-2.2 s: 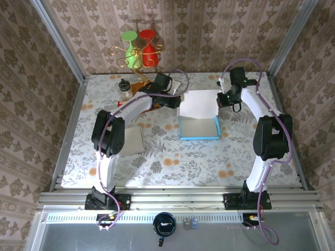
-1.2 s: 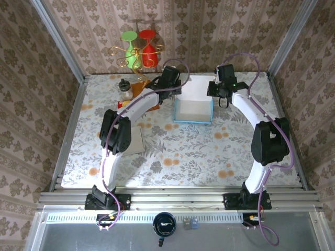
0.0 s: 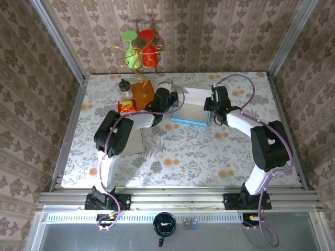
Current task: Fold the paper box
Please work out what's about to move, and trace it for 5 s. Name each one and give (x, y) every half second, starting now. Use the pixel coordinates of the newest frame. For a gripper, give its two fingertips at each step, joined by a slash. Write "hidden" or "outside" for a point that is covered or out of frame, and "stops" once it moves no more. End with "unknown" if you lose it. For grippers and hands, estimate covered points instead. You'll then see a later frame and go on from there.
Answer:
blue paper box: (192, 107) (192, 110) (194, 111) (196, 111) (198, 111) (198, 111) (198, 111) (197, 112) (195, 113) (193, 115) (190, 117)
robot's left gripper: (176, 93)/(176, 93) (175, 97)/(175, 97) (177, 99)/(177, 99) (178, 100)/(178, 100) (178, 100)/(178, 100) (178, 100)/(178, 100) (178, 100)/(178, 100) (178, 100)/(178, 100) (177, 98)/(178, 98) (178, 100)/(178, 100) (176, 103)/(176, 103)
robot's right gripper: (210, 100)/(210, 100) (209, 105)/(211, 105) (202, 106)/(212, 110) (203, 99)/(213, 108) (202, 99)/(210, 108) (227, 79)/(233, 90) (219, 95)/(223, 104) (215, 95)/(218, 102) (210, 101)/(213, 108) (208, 109)/(211, 115) (206, 115)/(209, 119)

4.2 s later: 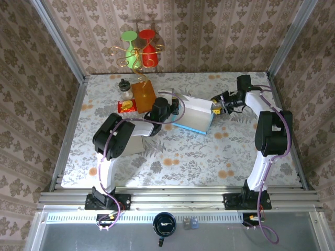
blue paper box: (194, 113) (192, 116) (189, 118) (187, 121) (186, 125) (184, 126) (183, 127) (183, 127) (183, 127) (184, 128) (185, 131)
robot's left gripper: (177, 98)/(177, 98) (177, 101)/(177, 101) (175, 104)/(175, 104) (173, 108)/(175, 108) (171, 119)/(176, 119) (168, 126)/(174, 126) (166, 136)/(173, 135) (149, 103)/(157, 102) (159, 107)/(166, 107) (167, 116)/(172, 116) (168, 118)/(173, 118)
robot's right gripper: (210, 103)/(212, 109) (207, 112)/(210, 117) (205, 116)/(208, 120) (205, 119)/(207, 122) (201, 122)/(204, 125) (201, 122)/(204, 125) (201, 122)/(205, 125) (202, 123)/(206, 127) (201, 123)/(207, 128) stops

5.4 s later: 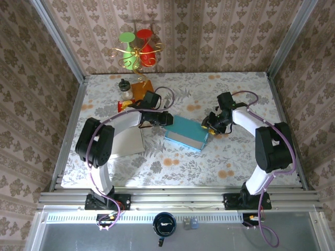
robot's left gripper: (170, 122)/(173, 122) (170, 126)/(173, 126) (170, 128)/(173, 127) (169, 130)/(173, 129) (165, 130)/(171, 129) (165, 133)/(170, 132) (165, 135)/(169, 135) (166, 135)/(169, 135) stops
robot's right gripper: (203, 127)/(208, 131) (204, 127)/(209, 131) (204, 131)/(211, 136) (204, 135)/(209, 138) (204, 134)/(208, 136) (204, 133)/(208, 136) (203, 133)/(208, 136) (203, 135)/(209, 138) stops

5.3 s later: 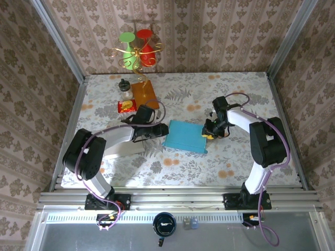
blue paper box: (185, 136) (186, 136) (186, 136) (186, 135) (185, 131) (183, 128) (183, 126) (185, 126) (187, 133) (190, 135) (191, 134)
robot's left gripper: (164, 133)/(168, 132) (166, 136)/(170, 136) (168, 135)/(169, 135) (167, 135)/(168, 135) (166, 133)/(166, 133) (165, 132)/(165, 132) (164, 124)/(169, 126) (165, 125)/(170, 138) (167, 129)/(170, 142) (169, 133)/(171, 141) (173, 131)/(174, 137)
robot's right gripper: (204, 136)/(206, 137) (202, 136)/(207, 138) (203, 136)/(210, 140) (201, 134)/(208, 140) (195, 132)/(200, 138) (193, 130)/(196, 134) (193, 126)/(195, 130) (197, 125)/(199, 130) (199, 131)/(200, 136) (200, 134)/(201, 140) (202, 130)/(204, 140)

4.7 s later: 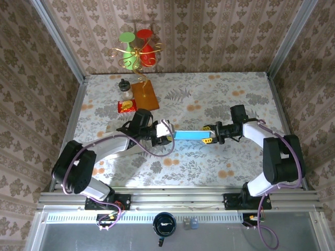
blue paper box: (191, 135) (191, 134) (191, 131) (190, 131) (190, 131) (190, 131) (188, 133) (186, 135) (183, 137) stops
robot's left gripper: (171, 131)/(173, 138) (173, 132)/(174, 137) (173, 131)/(175, 135) (174, 131)/(177, 136) (174, 131)/(176, 137) (174, 133)/(176, 137) (168, 133)/(169, 137) (164, 136)/(165, 140) stops
robot's right gripper: (200, 133)/(202, 140) (207, 125)/(208, 135) (219, 122)/(220, 130) (207, 123)/(209, 131) (205, 123)/(207, 127) (205, 122)/(208, 127) (215, 111)/(221, 112) (200, 122)/(206, 120) (202, 124)/(206, 123) (202, 126)/(205, 125) (203, 123)/(206, 122)

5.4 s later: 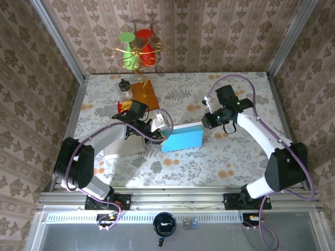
blue paper box: (182, 137) (182, 136) (182, 135) (182, 134) (180, 135) (178, 135) stops
robot's left gripper: (165, 136)/(166, 140) (165, 135)/(166, 139) (165, 133)/(167, 136) (165, 132)/(166, 136) (164, 130)/(167, 136) (158, 124)/(165, 132) (151, 121)/(156, 124) (152, 129)/(157, 132) (153, 129)/(157, 131) (152, 129)/(155, 131) (154, 129)/(154, 129)
robot's right gripper: (203, 123)/(205, 122) (203, 123)/(204, 123) (203, 121)/(203, 120) (202, 121)/(203, 121) (202, 122)/(203, 122) (199, 123)/(200, 123) stops

